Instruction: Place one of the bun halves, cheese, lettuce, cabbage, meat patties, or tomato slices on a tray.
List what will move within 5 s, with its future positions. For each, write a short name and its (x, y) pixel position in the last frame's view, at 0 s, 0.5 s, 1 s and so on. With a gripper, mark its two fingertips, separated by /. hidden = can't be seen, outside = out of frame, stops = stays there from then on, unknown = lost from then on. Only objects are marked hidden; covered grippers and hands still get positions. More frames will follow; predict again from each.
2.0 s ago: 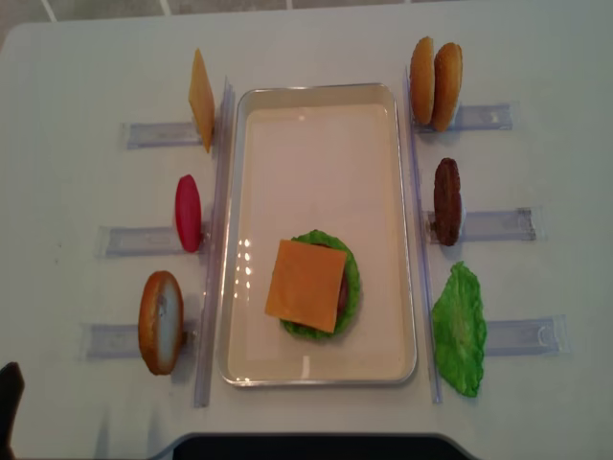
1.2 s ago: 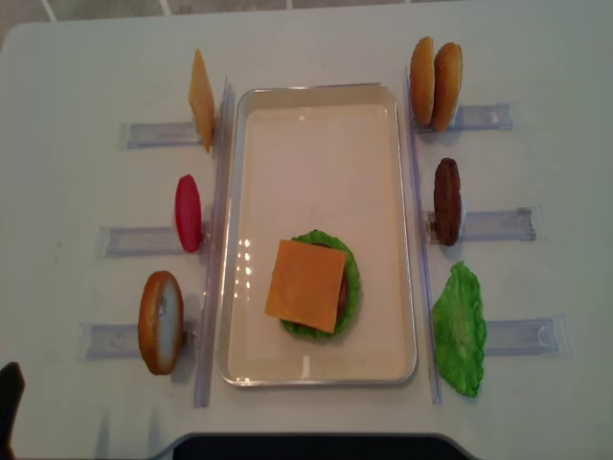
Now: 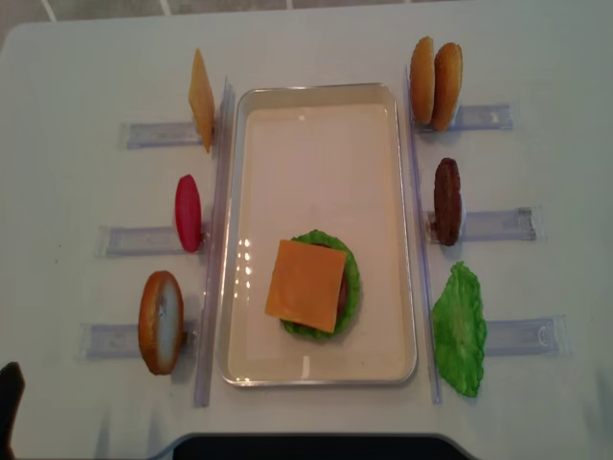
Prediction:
right gripper: outside outside outside outside outside (485, 30)/(544, 36) (443, 41)/(501, 47) (399, 53)/(456, 58) (382, 54)/(435, 60) (389, 66)/(439, 70) (392, 67)/(441, 71)

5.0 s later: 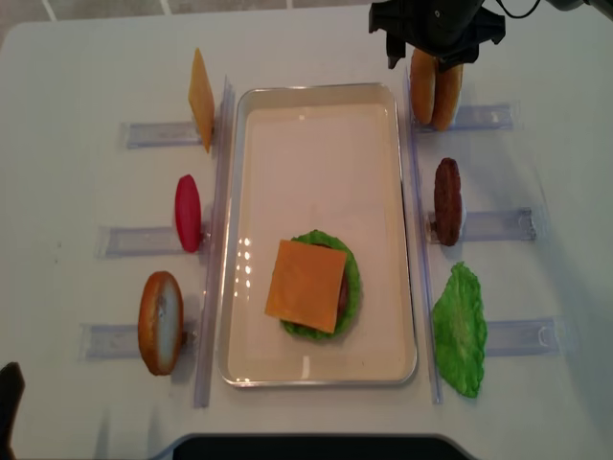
sesame top bun half: (422, 80) (422, 80) (422, 80) (421, 80) (417, 68) (403, 72) (357, 119) (326, 183) (295, 248) (275, 290) (289, 268)
right gripper: (392, 67)/(442, 71) (389, 81)/(439, 83) (398, 82)/(437, 83) (406, 83)/(435, 83) (407, 68)/(432, 67) (392, 69)/(422, 70) (349, 115)/(382, 117) (321, 179)/(351, 181) (293, 243)/(320, 244) (275, 285)/(300, 286) (288, 263)/(313, 264)

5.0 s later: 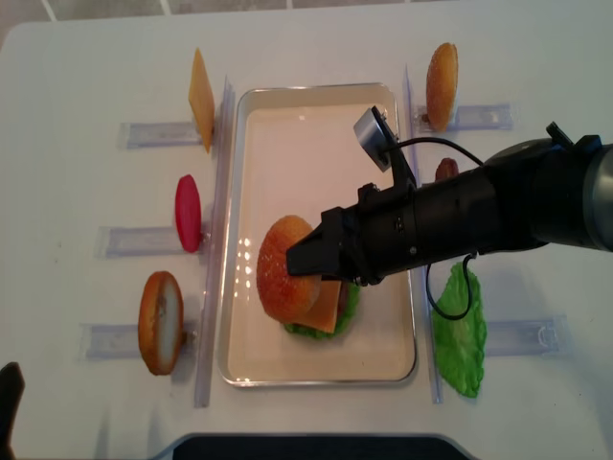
sesame top bun half: (289, 268) (300, 257) (300, 269) (301, 281) (303, 281) (306, 281) stops
right gripper: (288, 263)/(313, 264) (300, 252)/(324, 254) (300, 263)/(323, 264) (300, 273)/(323, 274) (302, 271)/(325, 273) (305, 269)/(328, 273) (307, 267)/(330, 272) (330, 227)/(351, 235) (452, 215)/(470, 223) (594, 209)/(607, 217) outside

